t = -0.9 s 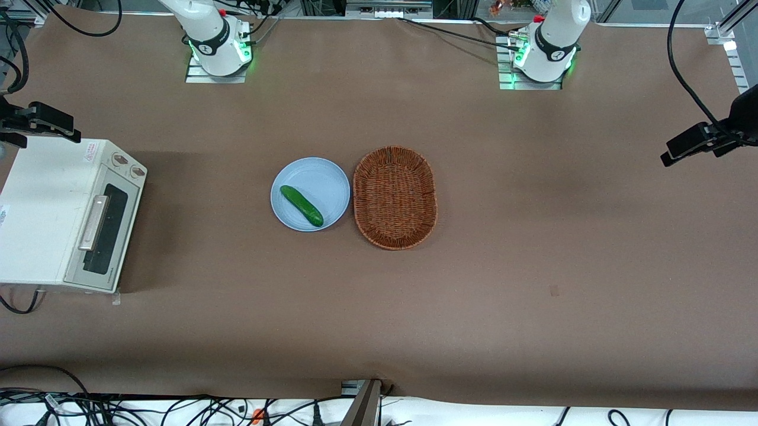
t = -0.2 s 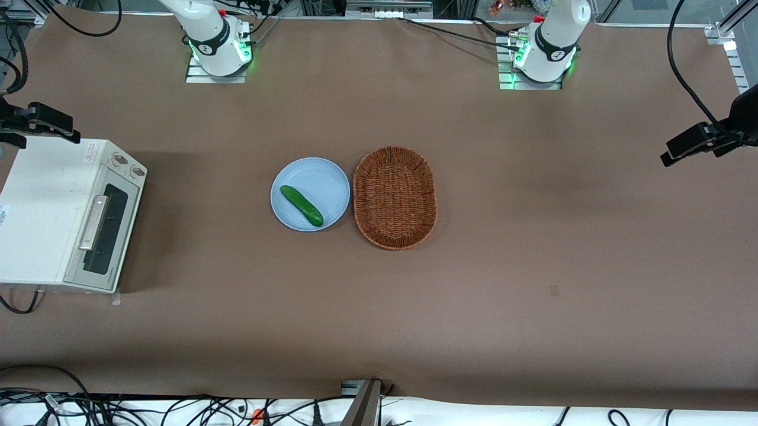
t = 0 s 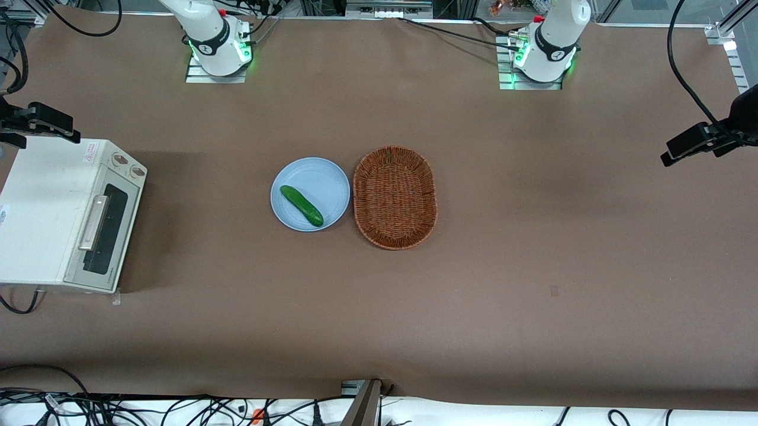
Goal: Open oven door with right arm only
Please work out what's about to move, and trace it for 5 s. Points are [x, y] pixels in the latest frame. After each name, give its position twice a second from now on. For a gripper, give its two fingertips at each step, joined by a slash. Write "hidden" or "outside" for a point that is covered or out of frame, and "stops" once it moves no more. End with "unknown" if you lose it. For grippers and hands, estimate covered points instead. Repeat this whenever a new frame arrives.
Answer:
gripper: [28, 144]/[77, 139] [37, 147]/[85, 142] [43, 150]/[90, 145] [62, 156]/[104, 150] [105, 166]/[120, 163] [118, 188]/[118, 188] [103, 203]/[103, 203] [93, 208]/[93, 208] [92, 209]/[92, 209] [93, 210]/[94, 210] [114, 212]/[115, 212]

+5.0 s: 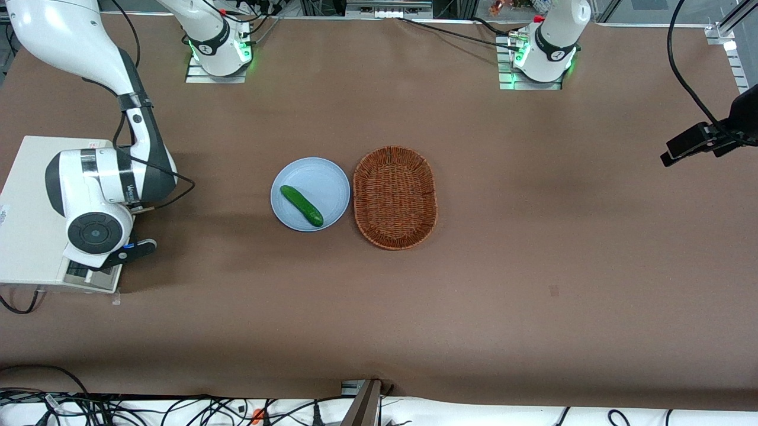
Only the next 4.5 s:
oven door with glass window: [116, 232] [125, 232] [139, 235] [151, 238] stops
gripper: [114, 212]/[115, 212] [135, 217]/[135, 217] [164, 225]/[164, 224] [184, 232]/[184, 232] [189, 233]/[189, 233] [195, 227]/[196, 227] [204, 227]/[205, 227] [177, 229]/[198, 227] [121, 199]/[161, 198] [58, 152]/[105, 150]

